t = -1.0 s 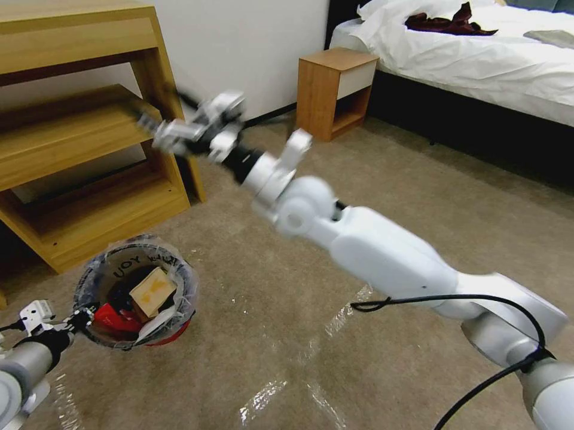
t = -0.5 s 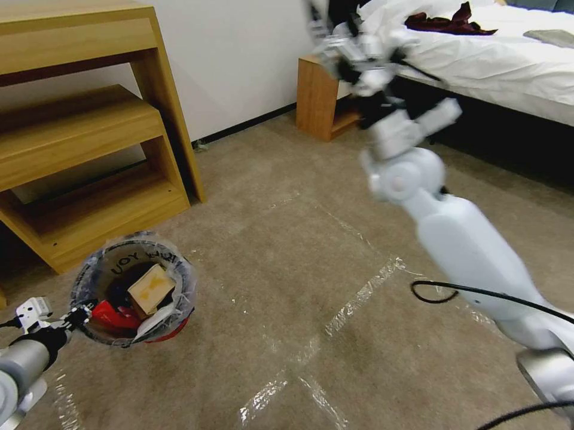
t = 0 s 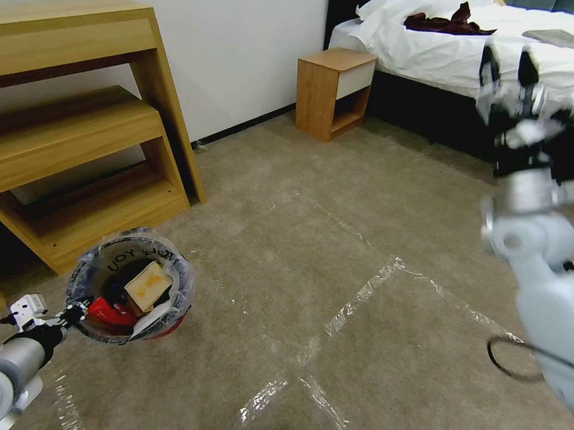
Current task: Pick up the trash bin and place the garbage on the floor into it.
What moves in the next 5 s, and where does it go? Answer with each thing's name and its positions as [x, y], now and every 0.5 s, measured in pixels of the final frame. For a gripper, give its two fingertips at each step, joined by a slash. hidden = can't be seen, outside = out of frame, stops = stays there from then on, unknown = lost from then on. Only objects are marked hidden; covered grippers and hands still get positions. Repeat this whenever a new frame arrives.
trash bin with plastic liner: [131, 287] [130, 287] [133, 286] [135, 287] [134, 288] [134, 291] [136, 293] [139, 294] [143, 295] stops
robot's left gripper: [91, 299]/[91, 299] [91, 300]/[91, 300] [94, 300]/[94, 300] [95, 299]/[95, 299] [94, 300]/[94, 300] [93, 303]/[93, 303] [92, 305]/[92, 305] [97, 306]/[98, 306] [105, 307]/[105, 307] stops
robot's right gripper: [529, 54]/[492, 49] [473, 177]/[428, 175] [467, 210]/[421, 211] [467, 223]/[421, 223] [465, 225]/[420, 225] [449, 228]/[404, 230] [445, 230]/[401, 232] [446, 229]/[402, 231] [443, 228]/[400, 230] [440, 229]/[398, 231] [438, 229]/[396, 231]

